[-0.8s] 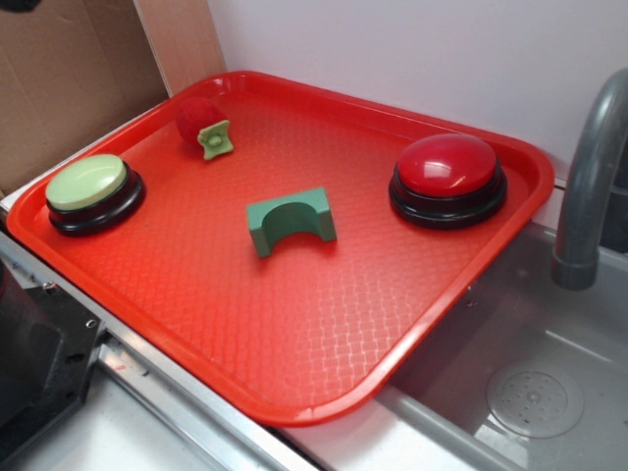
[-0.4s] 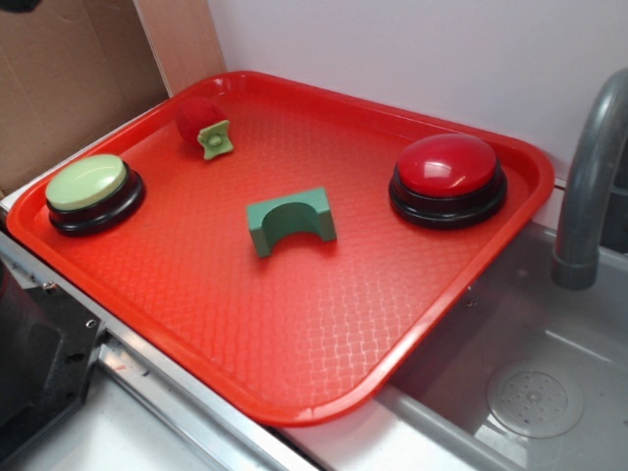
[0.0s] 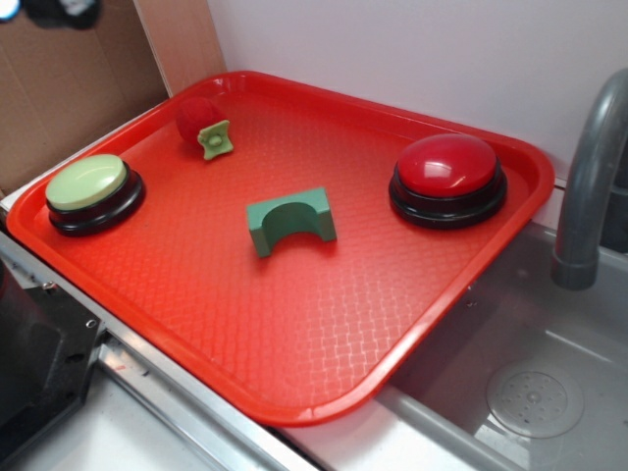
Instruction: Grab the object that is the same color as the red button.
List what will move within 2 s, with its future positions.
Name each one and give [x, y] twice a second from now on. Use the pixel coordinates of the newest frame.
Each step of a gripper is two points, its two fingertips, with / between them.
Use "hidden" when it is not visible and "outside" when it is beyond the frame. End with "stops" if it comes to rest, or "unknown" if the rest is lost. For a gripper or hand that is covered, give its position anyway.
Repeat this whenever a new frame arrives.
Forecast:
red toy strawberry with green stem: [202, 127] [202, 127] [202, 127] [211, 123] [216, 121]
robot's right gripper: [9, 12]/[74, 16] [90, 73]/[163, 59] [149, 124]/[211, 96] [199, 139]/[253, 113] [209, 136]/[248, 120]

